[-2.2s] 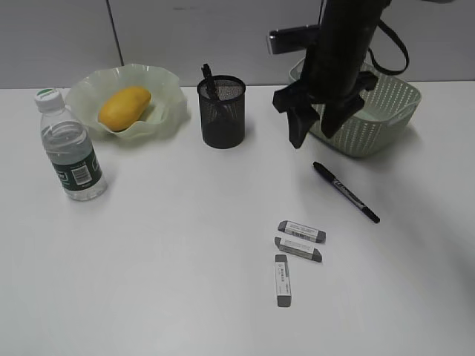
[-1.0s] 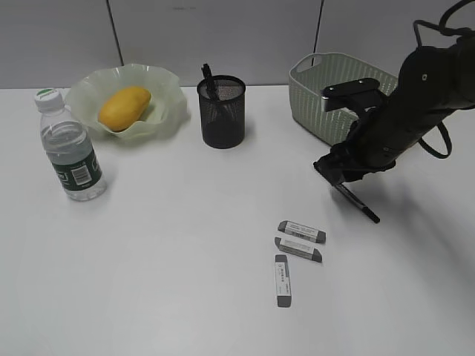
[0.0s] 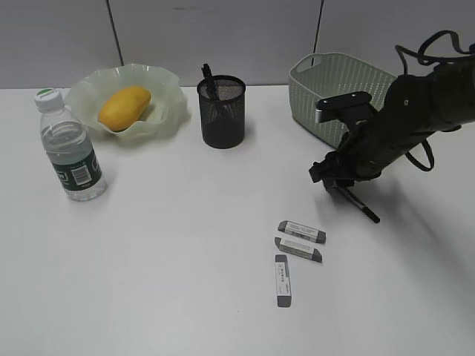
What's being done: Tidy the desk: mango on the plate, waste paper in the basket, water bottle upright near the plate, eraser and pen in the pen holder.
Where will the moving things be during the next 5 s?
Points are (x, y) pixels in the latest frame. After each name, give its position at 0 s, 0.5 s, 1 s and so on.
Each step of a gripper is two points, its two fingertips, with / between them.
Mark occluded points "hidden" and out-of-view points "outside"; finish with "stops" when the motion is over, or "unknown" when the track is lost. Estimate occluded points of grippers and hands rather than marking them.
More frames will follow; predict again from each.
black marker pen: (347, 192) (347, 193) (337, 174) (271, 64) (234, 44) (221, 45) (219, 73) (220, 104) stops
robot's right gripper: (329, 182)/(343, 178) (336, 184)/(350, 181) (339, 179)/(345, 178) (273, 27)/(279, 25) (230, 19)/(236, 17) (217, 26)/(222, 24) (214, 50)/(223, 47) (207, 41)/(227, 37) (233, 39)/(255, 35) (307, 48)/(334, 43) (388, 71)/(416, 64)

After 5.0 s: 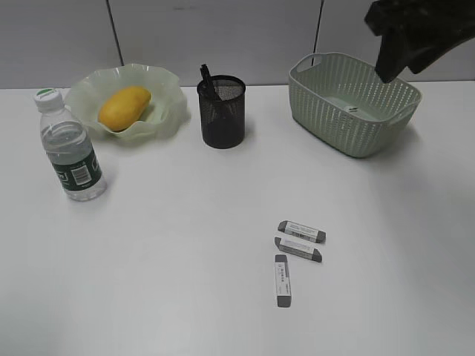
grey eraser with white sleeve: (283, 280) (283, 280) (283, 280) (283, 280) (283, 280) (283, 280) (283, 280) (264, 198) (242, 100) (233, 85) (226, 87)
robot's left gripper: outside outside (132, 181)/(168, 181) (224, 215)/(257, 214) (256, 251)/(287, 255) (265, 272)/(295, 271) (266, 281)/(295, 279) (271, 261)/(283, 262) (246, 99)/(258, 98) (226, 9)/(236, 7) (231, 55)/(239, 56)
robot's right gripper: (388, 71)/(416, 64) outside outside outside outside outside stops

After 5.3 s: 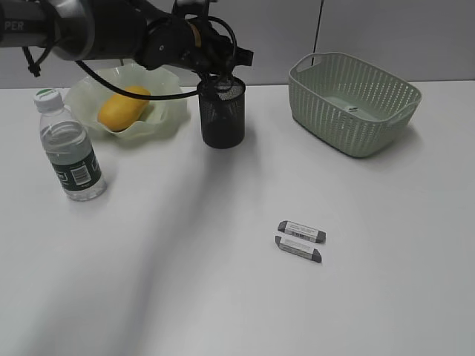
robot's left gripper: (222, 60)/(230, 61) (208, 59)/(232, 63) outside/(156, 5) outside outside stops
robot's right gripper: outside outside outside (409, 150)/(431, 137) (342, 200)/(349, 186) (318, 207)/(325, 197) (315, 206)/(320, 194) (297, 206)/(301, 193) (297, 212)/(301, 199) (298, 220)/(302, 207) (296, 229)/(300, 217)

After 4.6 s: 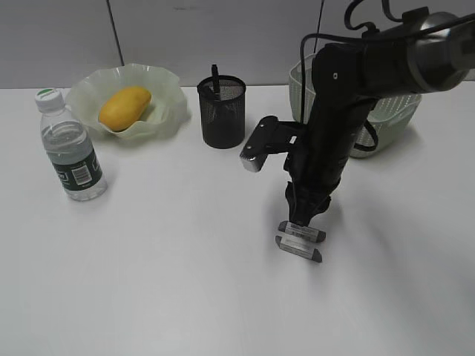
grey eraser with white sleeve: (302, 231) (301, 230) (300, 229) (286, 181) (235, 56) (234, 60) (230, 67) hidden hidden hidden hidden
robot's right gripper: (297, 220)/(301, 208) (295, 230)/(299, 217) (293, 234)/(297, 221) (284, 193)/(286, 188) (234, 43)/(240, 41) (240, 59)/(246, 57) (232, 64)/(238, 62) (220, 67)/(249, 58) (215, 59)/(245, 49) (202, 60)/(227, 50) (296, 86)/(324, 73)

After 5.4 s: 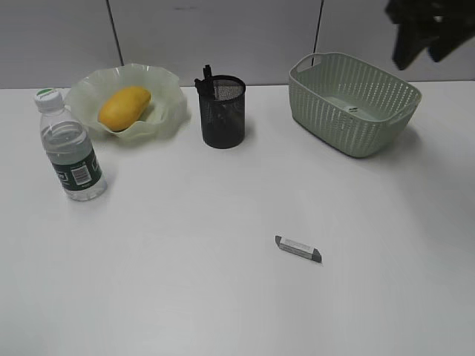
grey eraser with white sleeve: (298, 249) (298, 249) (298, 249) (298, 249) (298, 249) (298, 249) (298, 249) (298, 249) (300, 188) (303, 123) (263, 89)
robot's left gripper: outside outside/(10, 211) (201, 135)/(203, 161) (285, 167)/(283, 192) (305, 219)/(301, 242) (305, 230)/(301, 252) (309, 236)/(306, 256) (307, 239)/(304, 260) (304, 249)/(302, 259) (303, 133)/(304, 138) outside
robot's right gripper: (403, 61)/(436, 55) outside outside outside stops

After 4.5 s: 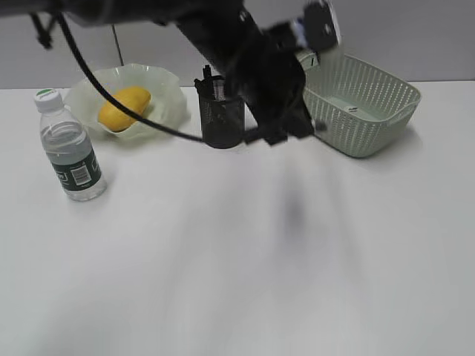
grey eraser with white sleeve: (303, 121) (261, 88) (220, 55) (223, 75) (227, 95) (229, 111) stops
robot's left gripper: (301, 123)/(302, 128) outside (221, 52)/(224, 53) (225, 64)/(235, 67) outside/(225, 1) (46, 11)/(66, 17) outside outside stops

